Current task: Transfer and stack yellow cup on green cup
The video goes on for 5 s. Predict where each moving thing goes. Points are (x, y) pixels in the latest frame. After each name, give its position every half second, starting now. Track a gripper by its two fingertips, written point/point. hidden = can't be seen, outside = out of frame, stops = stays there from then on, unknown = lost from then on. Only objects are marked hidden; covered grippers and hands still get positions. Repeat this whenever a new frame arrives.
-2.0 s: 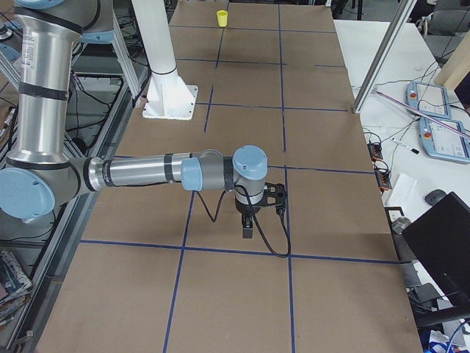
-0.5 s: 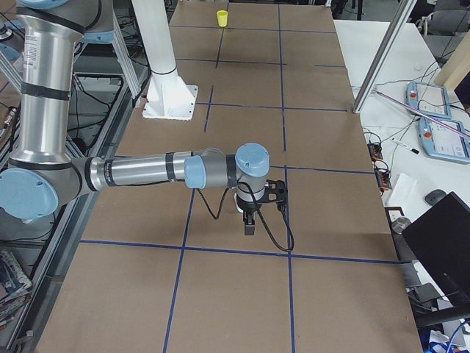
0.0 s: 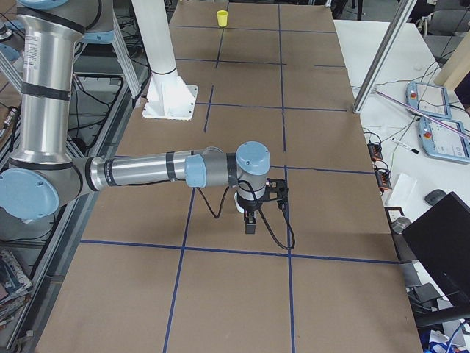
yellow cup: (222, 18) (222, 18) (222, 18) (222, 18) (222, 18) (222, 18) hidden hidden hidden hidden (233, 9)
robot's left gripper: (253, 0)/(251, 6) (251, 8)/(252, 14) (249, 17)/(254, 24) (245, 20)/(254, 27) (235, 19)/(245, 25) (224, 21)/(235, 24) (217, 23)/(229, 24) (214, 24)/(225, 24) (211, 25)/(222, 24) (211, 20)/(219, 20) (223, 14)/(231, 16)
robot's right gripper: (248, 206)/(249, 230) (248, 200)/(250, 225) (248, 198)/(249, 222) (248, 196)/(250, 220) (248, 194)/(252, 218) (247, 193)/(252, 216) (246, 193)/(250, 216) (244, 193)/(249, 216) (244, 192)/(248, 215) (244, 192)/(248, 215) (247, 188)/(253, 210)

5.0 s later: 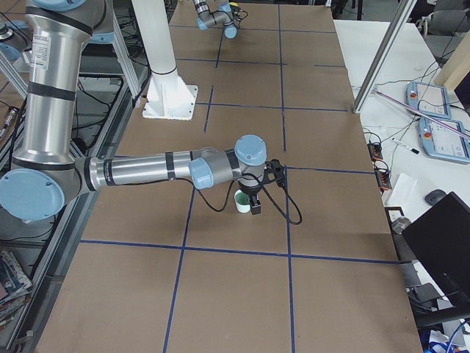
yellow cup: (233, 9) (254, 18) (275, 26) (289, 37) (284, 52) hidden hidden hidden (240, 83) stops
robot's left gripper: (224, 14)/(232, 16) (252, 17)/(260, 21) (277, 28)/(282, 34) (289, 40)/(290, 47) (285, 58)/(280, 65) (266, 74)/(257, 79) (255, 83)/(245, 87) (252, 84)/(241, 89) (247, 85)/(238, 91) stops
robot's right gripper: (247, 188)/(253, 210) (247, 187)/(254, 209) (251, 183)/(258, 205) (266, 160)/(274, 181) (277, 119)/(282, 138) (274, 96)/(278, 113) (267, 81)/(270, 98) (253, 75)/(255, 92) (244, 75)/(246, 92) (240, 78)/(242, 94) (239, 79)/(241, 94)

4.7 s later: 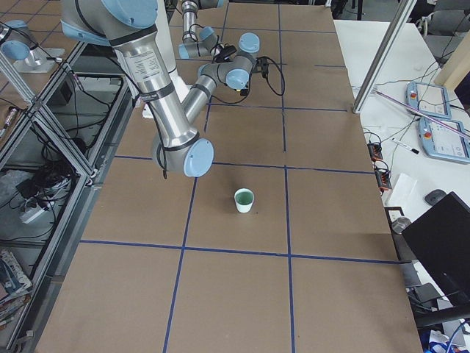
yellow cup: (238, 84) (238, 84) hidden hidden hidden hidden hidden hidden (265, 148) (258, 173) (253, 180)
robot's left gripper: (245, 85)/(235, 91) (244, 86)/(235, 92) (244, 86)/(234, 92) (244, 85)/(234, 92) (245, 83)/(231, 91) (245, 82)/(232, 90) (245, 82)/(232, 90) (245, 82)/(232, 90) (245, 82)/(232, 90) (251, 83)/(240, 90) (260, 82)/(251, 90)
robot's right gripper: (239, 79)/(241, 94) (240, 79)/(242, 93) (241, 79)/(243, 91) (241, 83)/(242, 87) (242, 85)/(242, 88) (243, 90)/(243, 92) (248, 103)/(249, 104) (262, 128)/(261, 129) (264, 155)/(263, 156) (255, 179)/(255, 180) (251, 192)/(250, 193)

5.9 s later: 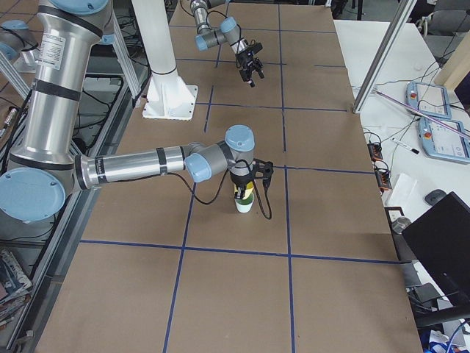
yellow cup: (245, 188) (245, 190) (245, 193) (245, 197) (245, 198) (245, 198) (245, 198) (245, 198) hidden hidden hidden
robot's left gripper: (260, 80)/(252, 87) (260, 80)/(252, 87) (260, 79)/(252, 87) (263, 77)/(256, 85) (268, 59)/(264, 68) (270, 36)/(264, 44) (264, 18)/(261, 22) (254, 4)/(251, 8) (249, 0)/(246, 4) stops
robot's right gripper: (242, 194)/(242, 195) (242, 195)/(242, 196) (244, 193)/(242, 200) (245, 188)/(241, 207) (251, 188)/(247, 209) (257, 190)/(253, 212) (257, 192)/(255, 214) (255, 197)/(254, 219) (244, 206)/(245, 230) (234, 208)/(235, 233) (231, 213)/(231, 238)

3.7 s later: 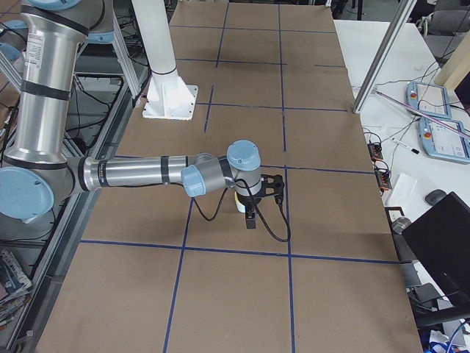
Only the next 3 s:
robot's left gripper: (251, 2)/(248, 7) (249, 0)/(247, 4) outside/(248, 4) outside/(248, 4) outside stops
robot's right gripper: (252, 202)/(252, 225) (239, 207)/(240, 231) (232, 210)/(233, 235) (231, 214)/(231, 239) stops

